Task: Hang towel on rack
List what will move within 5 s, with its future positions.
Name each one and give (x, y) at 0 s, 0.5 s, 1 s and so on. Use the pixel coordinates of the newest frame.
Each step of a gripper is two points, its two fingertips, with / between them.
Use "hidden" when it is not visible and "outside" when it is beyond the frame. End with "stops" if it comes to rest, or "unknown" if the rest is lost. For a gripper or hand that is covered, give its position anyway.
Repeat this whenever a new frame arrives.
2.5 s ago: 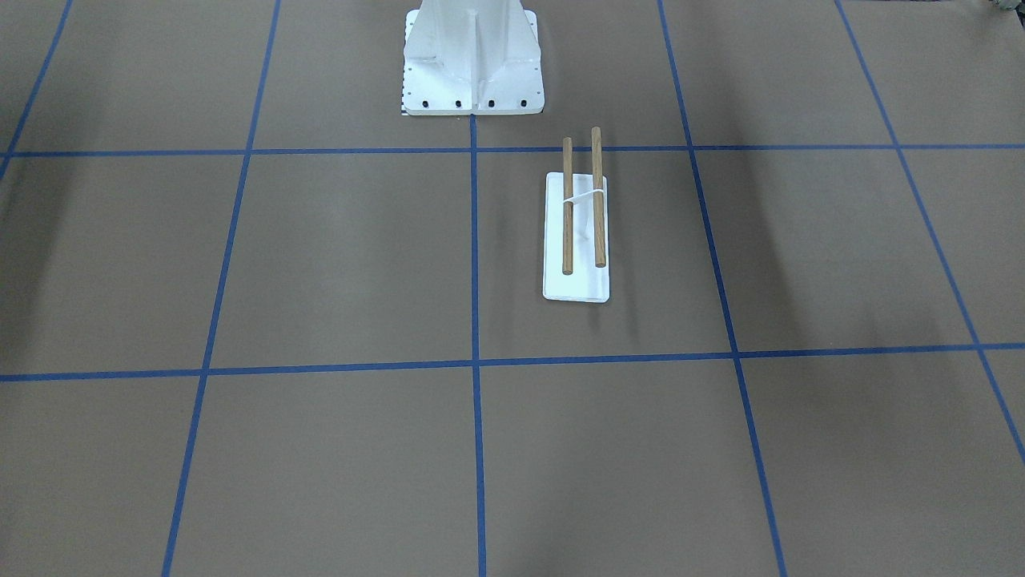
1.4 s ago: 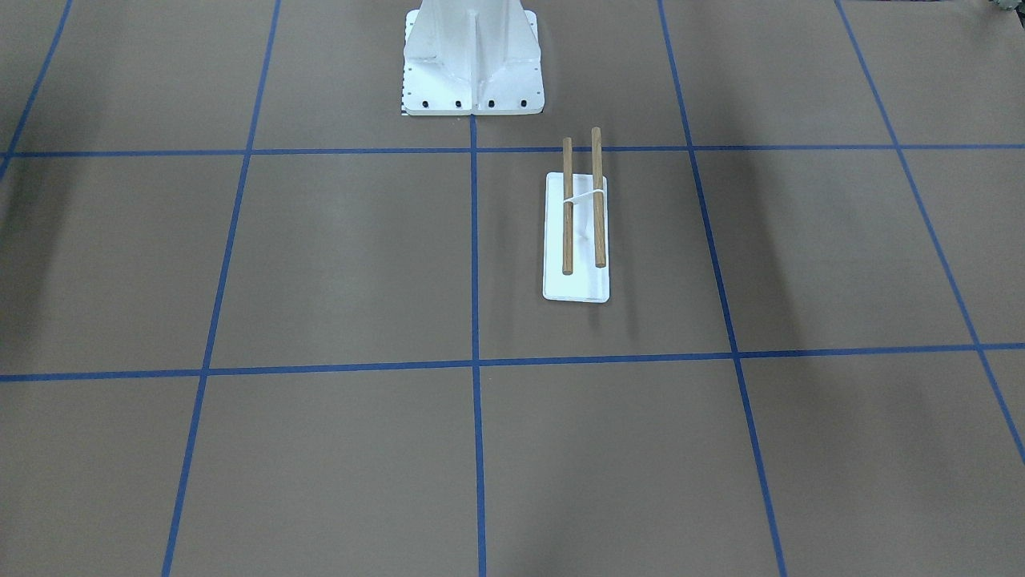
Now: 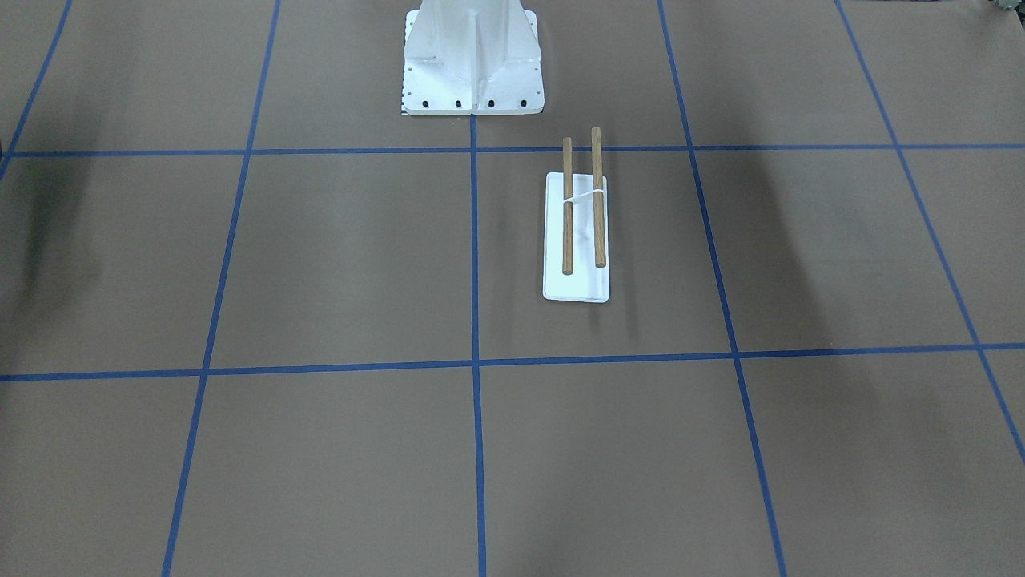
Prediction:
blue towel: hidden hidden hidden hidden hidden hidden hidden hidden hidden (197, 320) (270, 320)
robot's left gripper: outside outside outside outside outside outside outside outside (966, 302)/(924, 290) (800, 297)/(771, 309) (667, 299)/(644, 324)
robot's right gripper: outside outside outside outside outside outside outside outside (26, 261)/(24, 261) (147, 269)/(145, 270) (243, 270)/(241, 270)

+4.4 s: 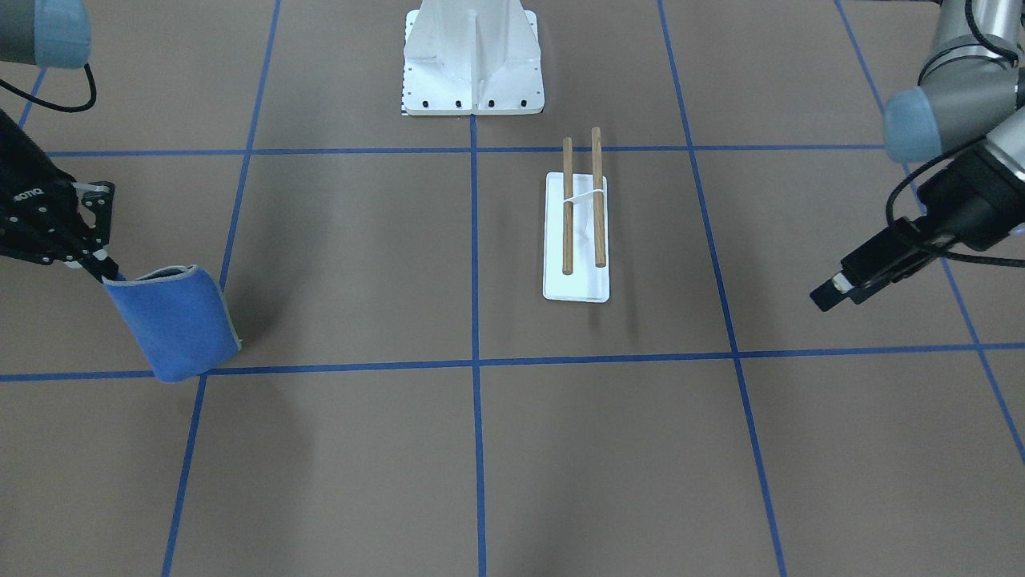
blue towel: (176, 321) (249, 320) (322, 319) (365, 312) (389, 304) (409, 296) (429, 288) (437, 283) (444, 278) (444, 266) (464, 250)
robot's left gripper: (852, 299)/(819, 302) (700, 301)/(678, 326) (588, 274)/(565, 303) (522, 243)/(508, 282) (489, 238)/(483, 282) (475, 230)/(468, 273) (465, 238)/(459, 269) (456, 254)/(456, 255) (455, 252)/(454, 253) (451, 246)/(451, 247) (463, 205)/(462, 205)
robot's right gripper: (115, 268)/(113, 269) (219, 271)/(217, 271) (300, 265)/(298, 266) (353, 255)/(351, 255) (389, 242)/(387, 243) (416, 232)/(414, 232) (421, 229)/(419, 230) (418, 231)/(416, 232) (419, 224)/(405, 226) (414, 189)/(344, 201) (361, 224)/(287, 231)

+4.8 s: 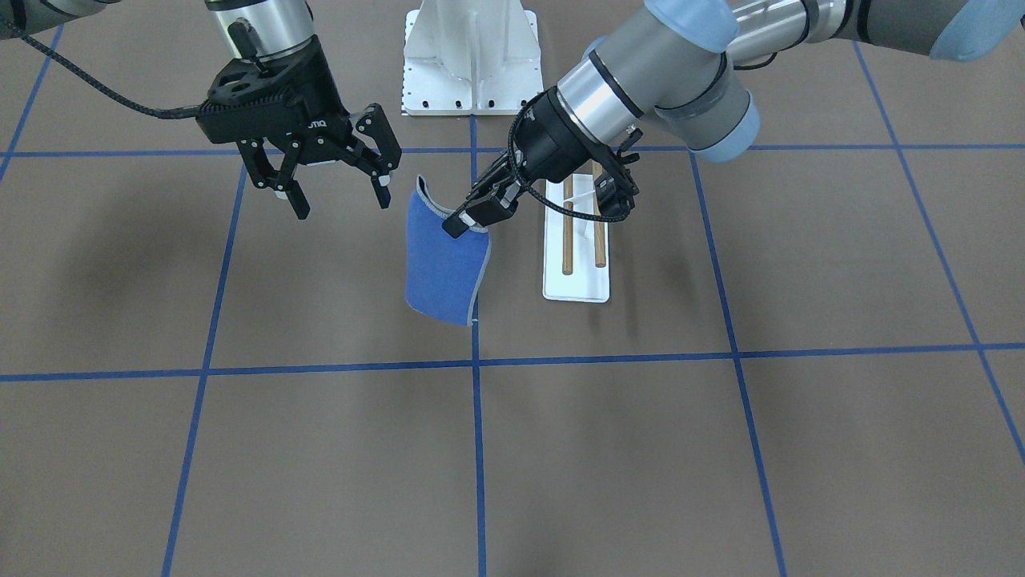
blue towel: (444, 260) (487, 239) (530, 218) (566, 213) (580, 240) (574, 236) (569, 231) (565, 211) (572, 195) (593, 214) (605, 227)
robot's left gripper: (450, 231)/(450, 231) (473, 171)/(472, 171) (515, 149)/(514, 149) (575, 172)/(574, 172) (627, 210)/(626, 210) (640, 209)/(639, 209) (584, 173)/(583, 173) (549, 136)/(548, 135) (605, 160)/(604, 159) (654, 192)/(653, 192) (675, 215)/(665, 207)
robot's right gripper: (388, 201)/(314, 211) (332, 258)/(256, 262) (260, 307)/(180, 315) (161, 324)/(74, 343) (104, 327)/(16, 354) (94, 326)/(6, 352) (93, 326)/(5, 352) stops

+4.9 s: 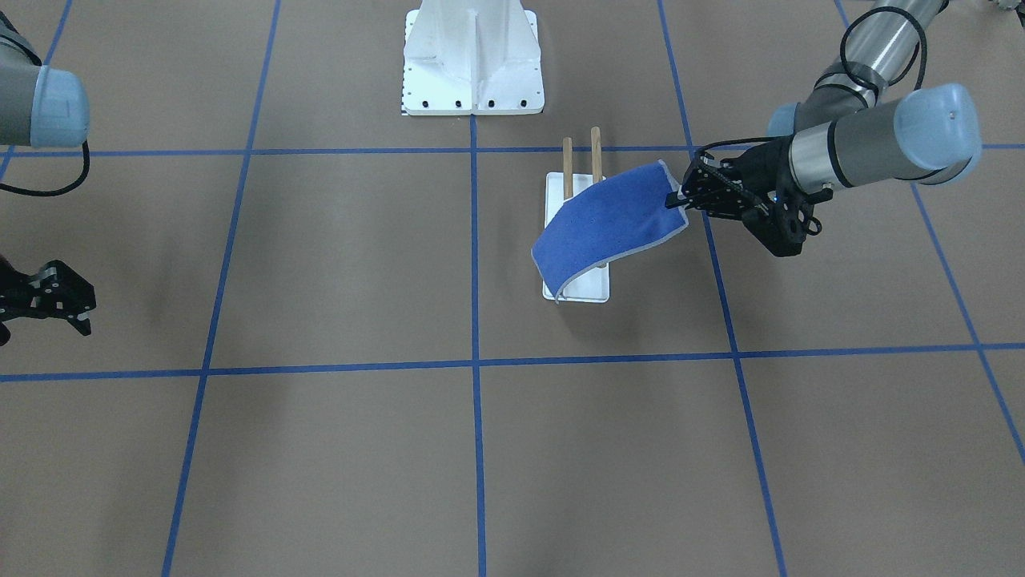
blue towel: (607, 226) (595, 231) (583, 236) stops
robot's left gripper: (670, 206)/(667, 204) (696, 251)/(661, 226) (751, 322)/(699, 299) (864, 358)/(796, 339) (978, 328)/(898, 309) outside/(980, 237) outside outside stops
robot's right gripper: (89, 321)/(0, 347) (87, 321)/outside (77, 323)/outside (75, 323)/outside (74, 322)/outside (53, 322)/outside outside outside outside outside outside

